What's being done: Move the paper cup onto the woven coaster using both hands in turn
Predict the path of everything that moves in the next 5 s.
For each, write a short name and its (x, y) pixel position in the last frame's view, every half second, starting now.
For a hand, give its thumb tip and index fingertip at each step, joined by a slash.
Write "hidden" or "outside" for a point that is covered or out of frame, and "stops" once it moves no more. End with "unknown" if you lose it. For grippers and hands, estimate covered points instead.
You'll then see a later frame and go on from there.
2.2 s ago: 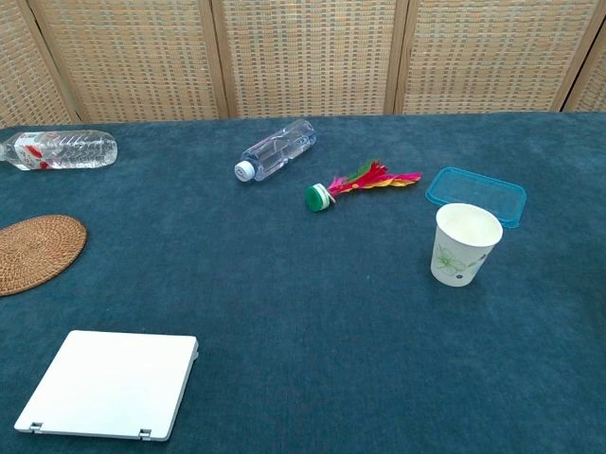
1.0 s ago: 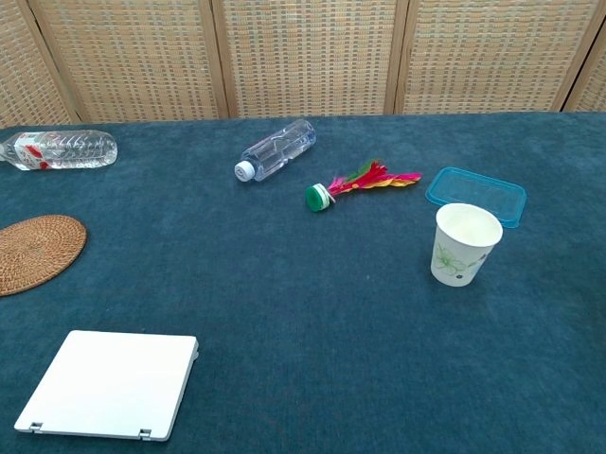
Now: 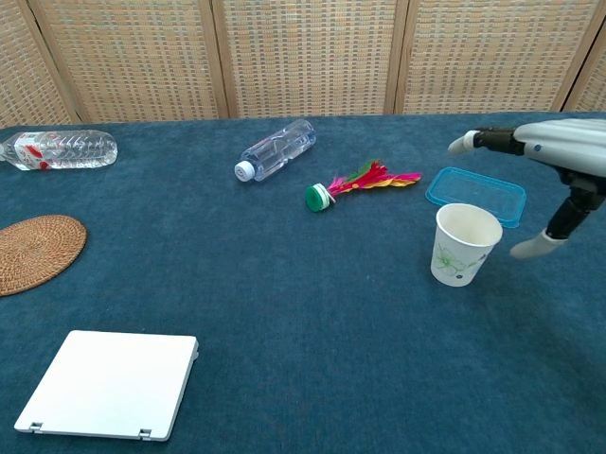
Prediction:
white paper cup with green print: (465, 244) (465, 244) (462, 248) (440, 248) (424, 237) (382, 222) (290, 219) (238, 225) (214, 231) (235, 222) (235, 222)
right robot hand: (513, 253)/(451, 150) (492, 269)/(437, 189) (487, 274)/(449, 210) (466, 269)/(439, 216) (454, 255)/(428, 206) (411, 241)/(389, 189) (317, 237)/(298, 184) (261, 243)/(248, 197) (232, 249)/(223, 210) (255, 245)/(233, 190) (318, 226)/(277, 147)

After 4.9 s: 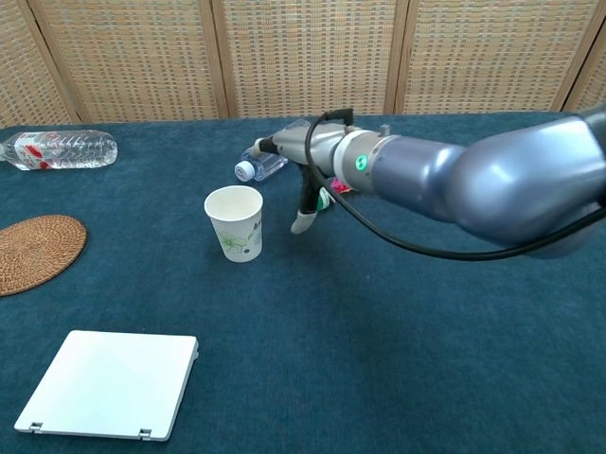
white paper cup with green print: (235, 222) (235, 222) (235, 222) (235, 222) (235, 222) (235, 222) (236, 222) (232, 221) (194, 206) (112, 195) (19, 216)
right robot hand: (294, 230)/(253, 154) (473, 203)/(435, 104) (604, 232)/(591, 113) outside outside outside outside outside outside outside outside
left robot hand: outside outside outside (47, 204)/(85, 97) (151, 211)/(219, 115) (194, 231)/(262, 158) (210, 236)/(266, 179) (212, 222)/(245, 188) (174, 204)/(202, 172) (127, 184)/(155, 151) outside

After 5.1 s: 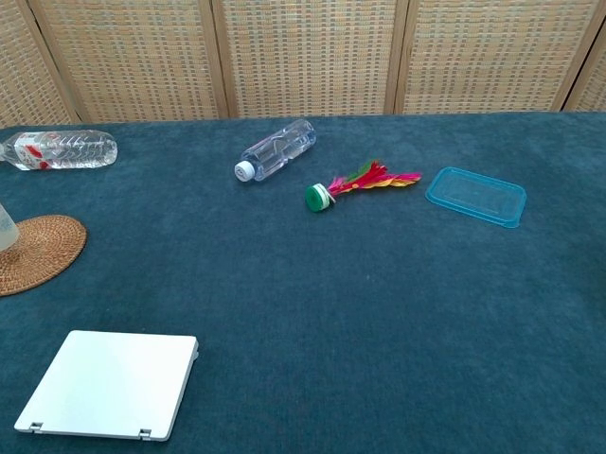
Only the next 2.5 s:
left robot hand: outside outside (0, 236)/(19, 175) (0, 213)/(3, 128) outside outside

